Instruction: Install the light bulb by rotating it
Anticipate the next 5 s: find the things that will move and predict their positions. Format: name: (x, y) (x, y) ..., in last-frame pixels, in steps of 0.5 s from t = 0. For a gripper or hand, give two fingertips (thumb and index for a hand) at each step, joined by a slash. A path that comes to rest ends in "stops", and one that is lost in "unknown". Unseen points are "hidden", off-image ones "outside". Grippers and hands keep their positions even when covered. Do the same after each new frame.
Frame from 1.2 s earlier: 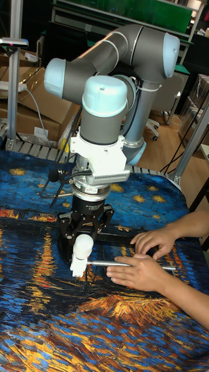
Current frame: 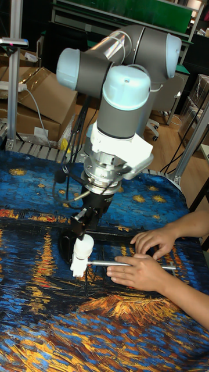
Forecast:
white light bulb: (84, 246) (84, 246) (84, 246) (84, 246) (84, 246) (84, 245) (84, 245) (83, 244) (83, 244) (81, 244) (80, 244)
white bulb socket: (79, 265) (79, 265) (79, 265) (79, 265) (79, 265) (79, 265) (79, 265) (79, 264) (78, 263) (76, 263) (75, 263)
black two-finger gripper: (80, 239)/(91, 228) (81, 242)/(90, 231) (83, 247)/(88, 234) (84, 250)/(87, 235) (84, 251)/(86, 236) (83, 251)/(87, 236) (82, 250)/(88, 237) (80, 249)/(90, 237) (77, 247)/(91, 239) (73, 247)/(90, 240) (69, 247)/(90, 240)

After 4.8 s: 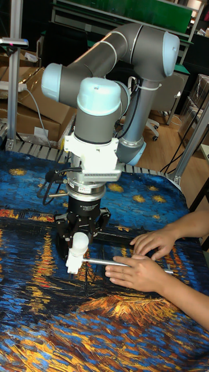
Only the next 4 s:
white light bulb: (80, 244) (80, 244) (85, 244) (93, 245) (92, 245) (93, 245) (95, 246) (95, 243) (97, 243)
white bulb socket: (74, 262) (75, 263) (80, 264) (87, 265) (87, 265) (88, 265) (89, 265) (90, 262) (92, 262)
black C-clamp with metal screw: (114, 253) (115, 252) (117, 251) (121, 248) (121, 248) (121, 248) (122, 248) (124, 248) (127, 248)
black two-finger gripper: (70, 247)/(90, 242) (68, 246)/(91, 238) (69, 244)/(92, 234) (73, 243)/(93, 229) (75, 238)/(85, 232) (75, 233)/(78, 232) (75, 227)/(78, 227) (79, 220)/(82, 220) (80, 222)/(83, 222)
hand on the left: (132, 257)/(113, 258) (132, 257)/(114, 258) (121, 252)/(103, 257) (103, 245)/(84, 255) (102, 248)/(83, 256) (103, 255)/(85, 258) (113, 261)/(97, 262) (140, 258)/(121, 260) (146, 255)/(130, 255)
hand on the right: (153, 259)/(131, 244) (153, 258)/(131, 243) (152, 257)/(130, 241) (151, 254)/(128, 237) (156, 259)/(128, 237) (160, 262)/(129, 237) (160, 261)/(130, 239) (165, 260)/(134, 246) (168, 261)/(136, 250)

